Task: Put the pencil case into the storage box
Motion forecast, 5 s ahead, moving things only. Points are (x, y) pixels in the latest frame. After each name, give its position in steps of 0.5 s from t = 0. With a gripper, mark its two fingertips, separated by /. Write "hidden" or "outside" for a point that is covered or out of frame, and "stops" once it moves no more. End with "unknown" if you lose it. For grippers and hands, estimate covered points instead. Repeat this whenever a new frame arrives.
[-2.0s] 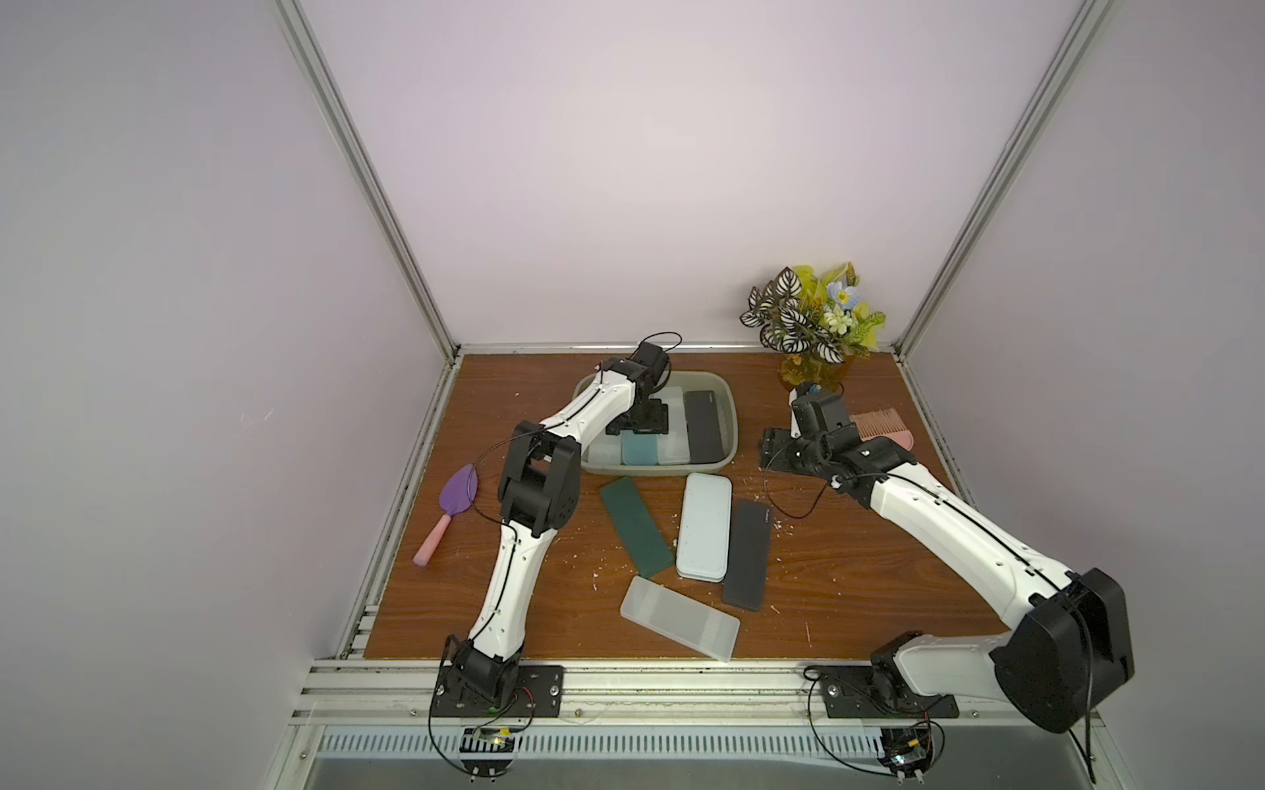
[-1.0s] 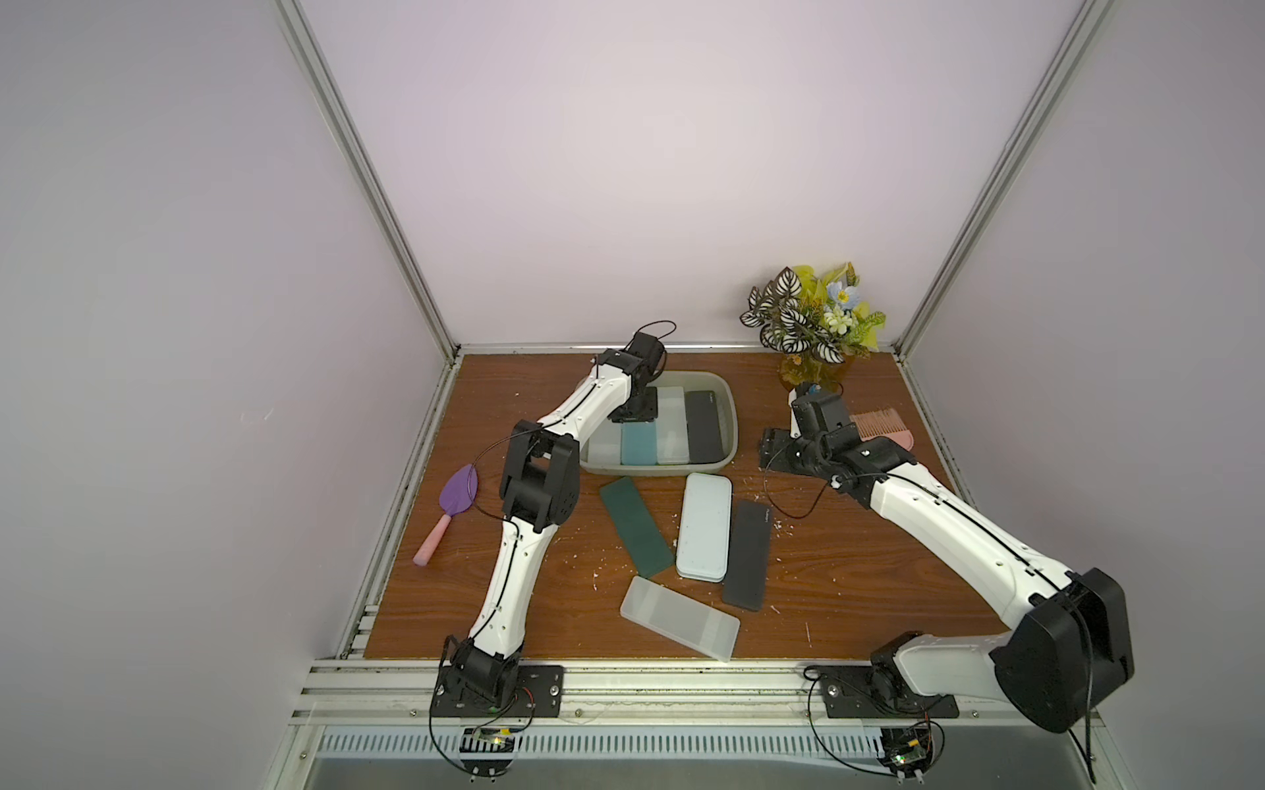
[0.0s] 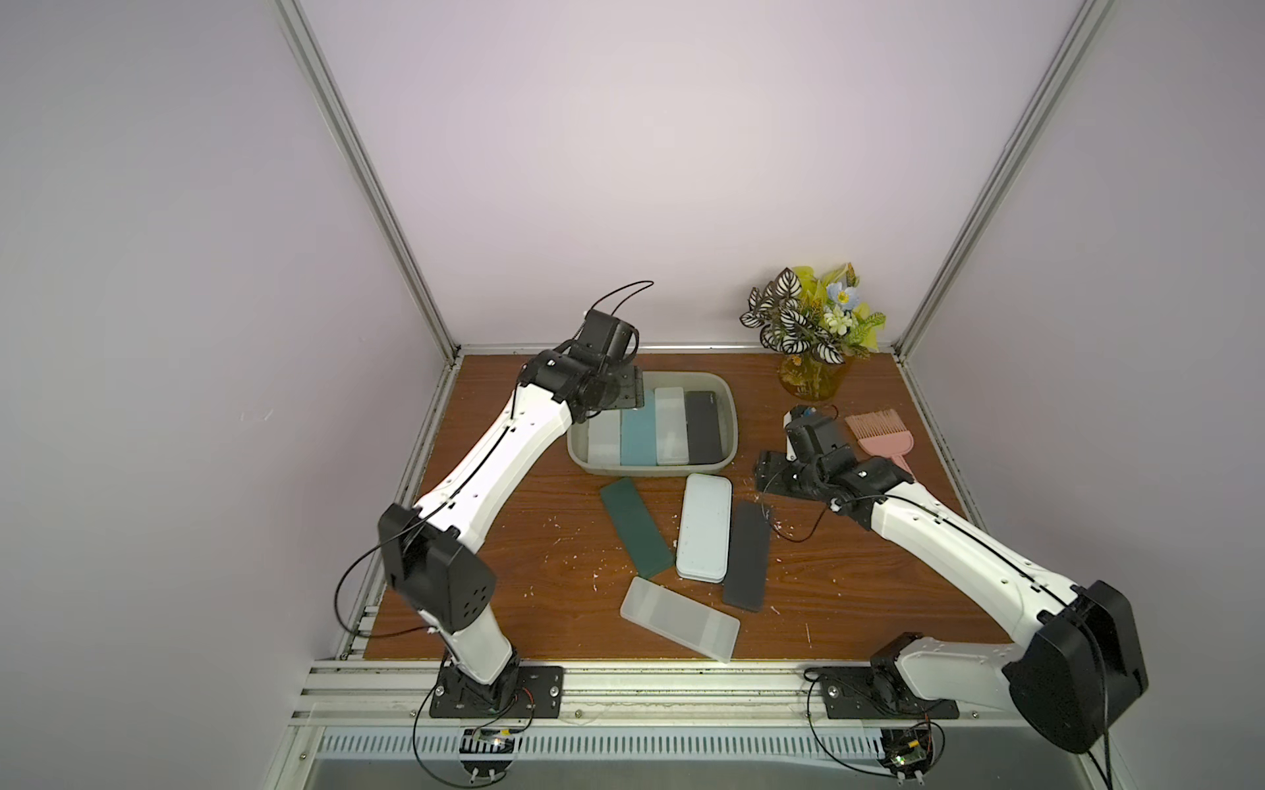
dark gray pencil case: (747, 555) (745, 555) (741, 554) (744, 554) (763, 558) (773, 561) (729, 457) (704, 412) (704, 419) stops
robot's left gripper: (594, 392)/(633, 387) (555, 478)/(597, 471) (551, 480)/(595, 472) (548, 484)/(593, 476) (548, 483)/(592, 475) (548, 484)/(592, 475) (546, 485)/(590, 477) (540, 484)/(585, 475) (542, 486)/(586, 477) (557, 495)/(601, 490) (593, 512)/(636, 507)
robot's right gripper: (754, 467)/(789, 473) (747, 538)/(784, 546) (726, 542)/(764, 549) (718, 544)/(763, 552) (740, 560)/(786, 565) (749, 569)/(786, 570) (706, 449)/(743, 448) (689, 401)/(721, 400) (692, 424)/(723, 422) (694, 403)/(737, 401) (751, 429)/(801, 432)

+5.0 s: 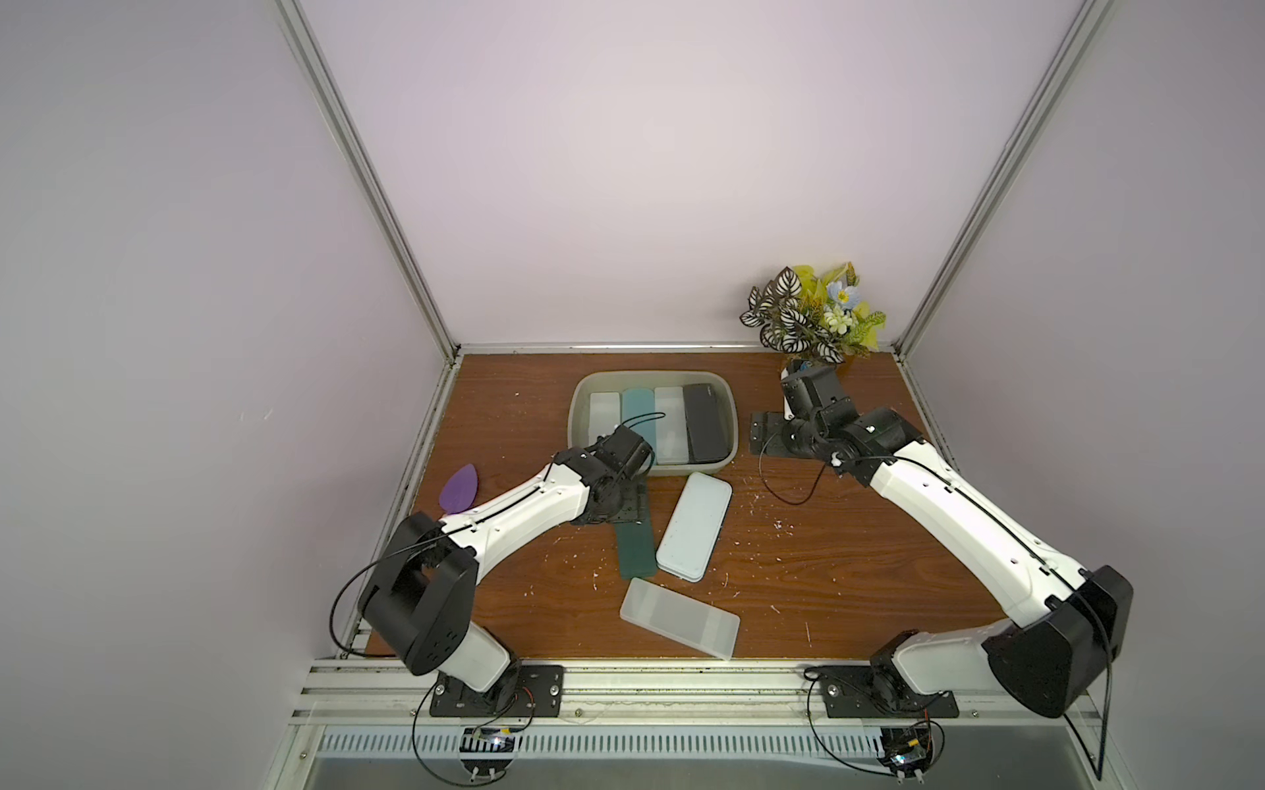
dark green pencil case: (632, 527) (632, 527) (630, 527) (625, 525) (633, 451) (661, 393) (663, 403) (665, 412) stops
robot's left gripper: (593, 512)/(636, 507) (613, 530)/(655, 527) (615, 536)/(649, 533) (608, 531)/(639, 529) (620, 448)/(651, 445) (648, 398)/(675, 396) (652, 411)/(678, 410) (653, 420)/(686, 418) (660, 418)/(692, 415) (626, 412)/(668, 408) (551, 494)/(599, 485)
robot's right gripper: (751, 429)/(801, 432) (762, 441)/(812, 445) (761, 441)/(811, 446) (758, 444)/(807, 447) (757, 445)/(806, 449) (761, 448)/(810, 452) (760, 451)/(809, 456) (760, 451)/(808, 455) (760, 451)/(808, 455) (762, 462)/(809, 466) (701, 593)/(741, 564)

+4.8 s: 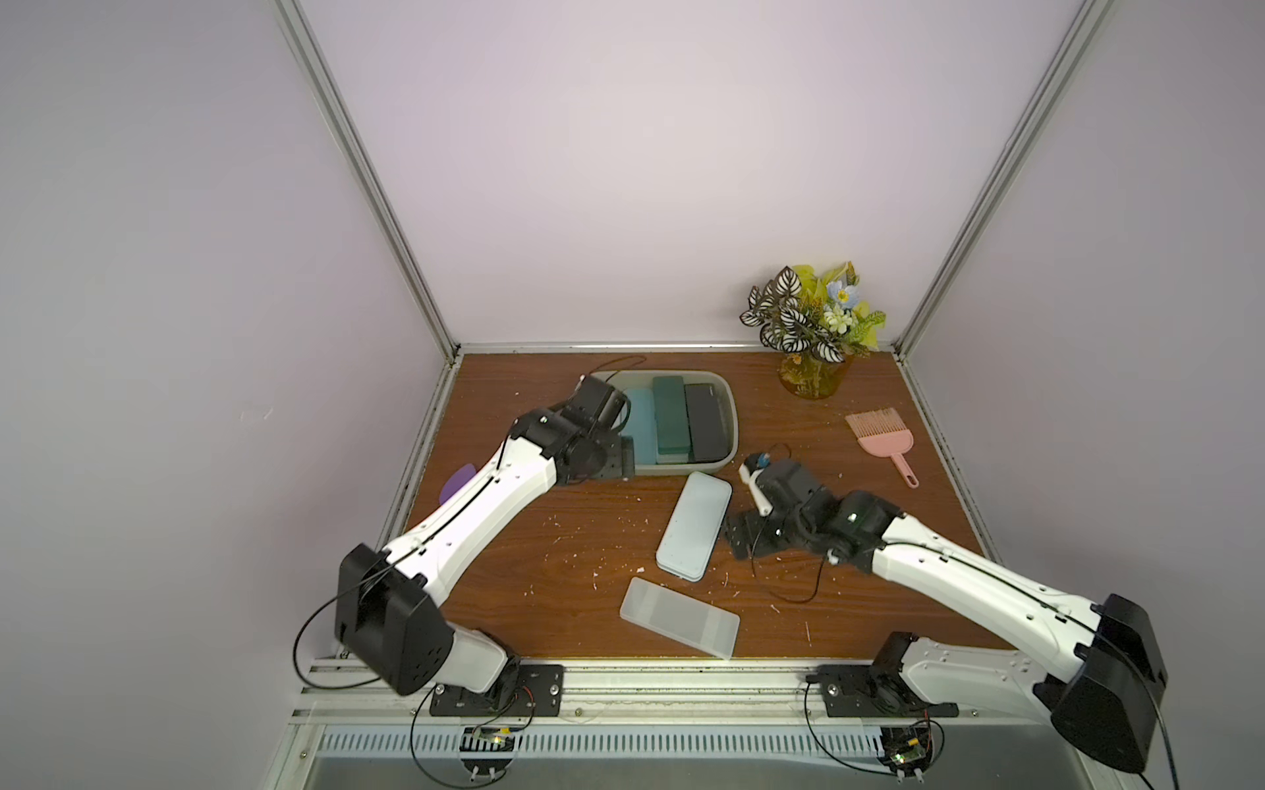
translucent white pencil case: (680, 618) (679, 620) (675, 626) (669, 600) (658, 511) (634, 435) (620, 413) (608, 421) stops
robot's left gripper: (578, 466)/(624, 460) (545, 492)/(593, 480) (545, 494)/(593, 482) (541, 494)/(590, 481) (495, 484)/(543, 461) (494, 487)/(543, 464) (495, 491)/(544, 469) stops
robot's right gripper: (725, 532)/(769, 520) (681, 638)/(715, 598) (676, 648)/(707, 608) (671, 660)/(693, 624) (650, 493)/(683, 479) (617, 424)/(648, 419) (611, 421)/(641, 421) (590, 434)/(618, 436) (581, 434)/(615, 436) stops

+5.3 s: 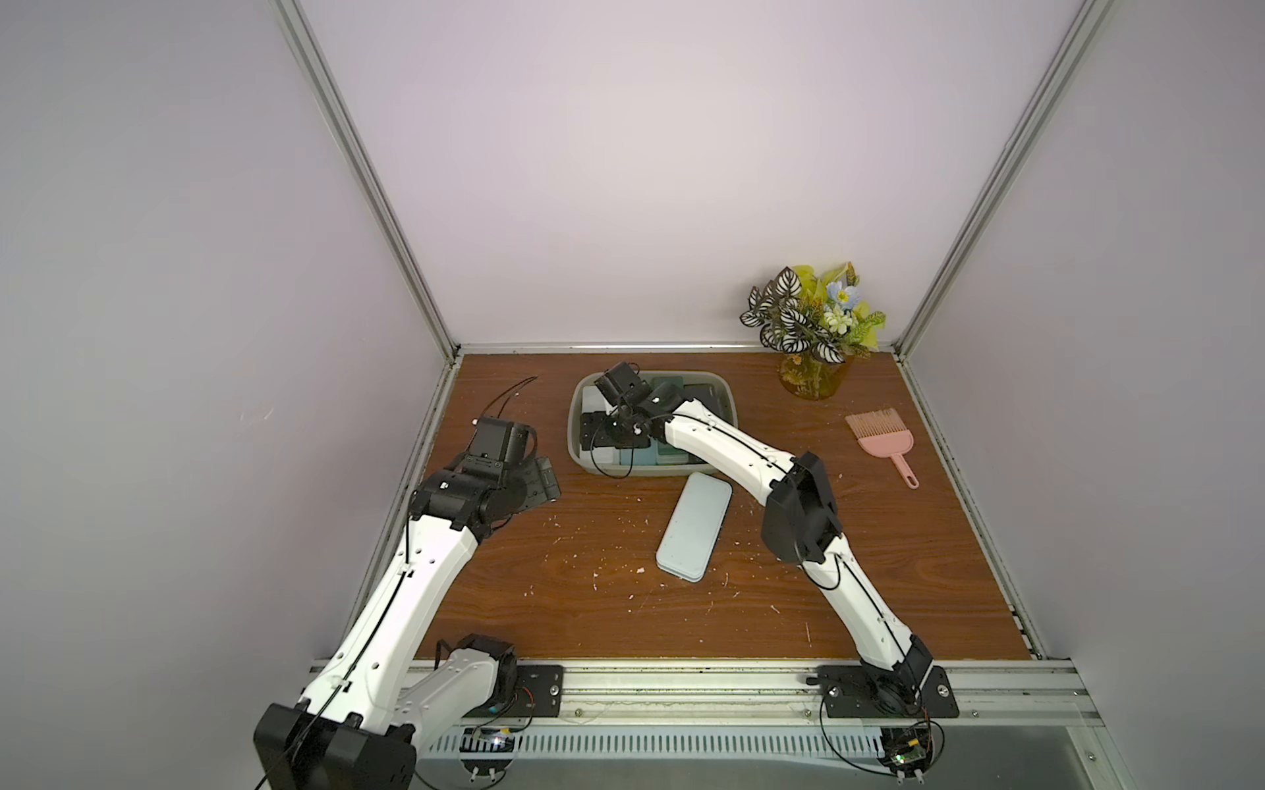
pale blue rounded pencil case: (694, 527) (694, 527) (694, 527) (694, 527) (702, 527) (705, 529) (708, 531) (702, 525) (685, 506) (641, 431) (622, 414)
robot's left gripper: (498, 498)/(546, 478) (587, 519)/(631, 515) (646, 536)/(682, 532) (665, 535)/(698, 531) (680, 535)/(708, 530) (686, 545)/(707, 538) (691, 540)/(705, 535) (694, 544)/(703, 541) (670, 518)/(679, 516) (626, 443)/(636, 441) (613, 429)/(621, 425)
robot's right gripper: (581, 438)/(619, 437) (699, 480)/(736, 481) (723, 548)/(752, 554) (718, 547)/(742, 558) (706, 545)/(725, 557) (710, 552)/(722, 564) (711, 553)/(723, 565) (712, 554)/(723, 565) (712, 554)/(726, 565) (722, 550)/(739, 560) (722, 551)/(740, 561)

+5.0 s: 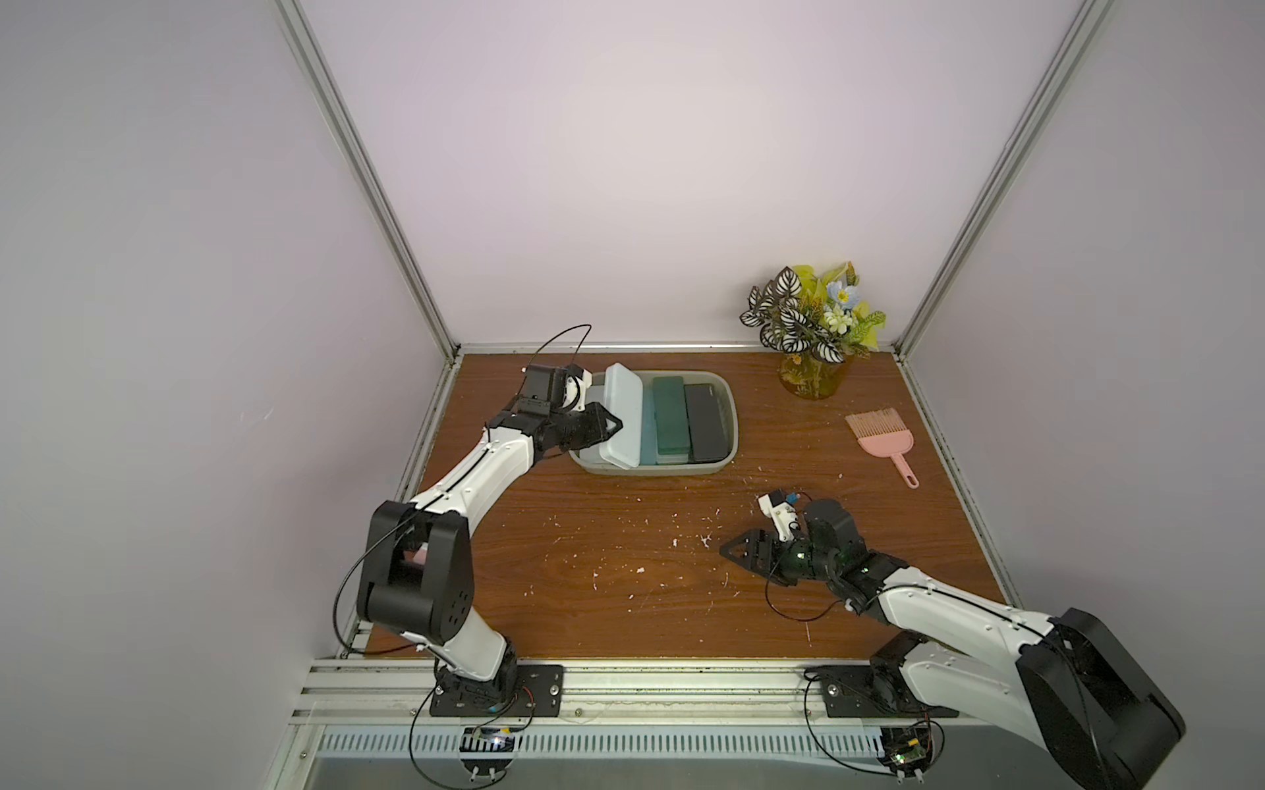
robot's left gripper: (612, 428)/(620, 425) (620, 419)/(628, 414) (621, 423)/(632, 416) (615, 421)/(634, 411) (610, 403)/(622, 399) (619, 417)/(628, 414) (602, 402)/(629, 395) (498, 465)/(546, 452) (467, 478)/(515, 458) (462, 479)/(509, 460) (482, 463)/(529, 454)
robot's right gripper: (722, 551)/(740, 561) (722, 551)/(740, 561) (722, 550)/(739, 560) (721, 550)/(739, 560) (721, 552)/(739, 563) (721, 552)/(739, 563) (723, 537)/(744, 544) (808, 474)/(858, 474) (843, 465)/(893, 475) (835, 459)/(884, 466) (833, 459)/(882, 465)

